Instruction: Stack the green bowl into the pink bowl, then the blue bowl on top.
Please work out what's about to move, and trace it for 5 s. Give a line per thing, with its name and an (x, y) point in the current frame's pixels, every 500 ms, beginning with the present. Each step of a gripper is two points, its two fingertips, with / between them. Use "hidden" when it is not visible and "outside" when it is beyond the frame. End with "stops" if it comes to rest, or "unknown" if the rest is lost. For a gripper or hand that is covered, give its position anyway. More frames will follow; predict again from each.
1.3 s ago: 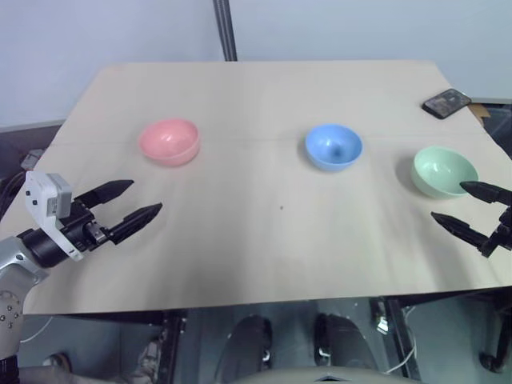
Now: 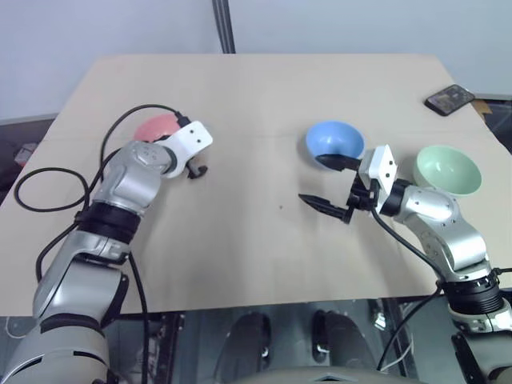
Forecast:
pink bowl: (165, 138) (192, 153) (225, 172) (259, 190) stops
green bowl: (445, 171) (444, 171) (443, 170) (442, 170) (442, 168) (441, 168) (393, 172) (316, 180) (254, 186) stops
blue bowl: (332, 145) (332, 145) (332, 145) (332, 145) (332, 145) (332, 145) (332, 145) (332, 145) (330, 145) (330, 140) (312, 136)
left gripper: (166, 141)/(192, 162) (199, 158)/(212, 178) (233, 175)/(242, 205) (267, 193)/(273, 232) (225, 187)/(242, 227) (222, 185)/(236, 231) (214, 180)/(229, 224) (197, 182)/(215, 216) (184, 182)/(204, 209) (187, 176)/(207, 206) (182, 177)/(204, 206)
right gripper: (315, 158)/(298, 194) (323, 159)/(304, 195) (334, 161)/(313, 195) (345, 163)/(322, 195) (388, 144)/(361, 170) (420, 154)/(397, 167) (377, 170)/(365, 184) (310, 177)/(302, 205) (273, 170)/(266, 207) (324, 140)/(311, 162) (302, 158)/(295, 168)

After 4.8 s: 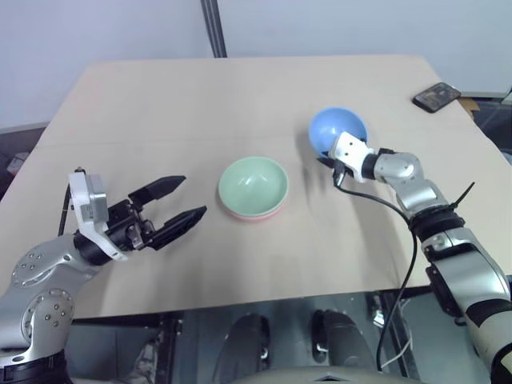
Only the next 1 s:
blue bowl: (338, 134) (274, 141) (262, 176)
right gripper: (322, 152)/(317, 158) (271, 168)/(262, 182) (281, 149)/(271, 188)

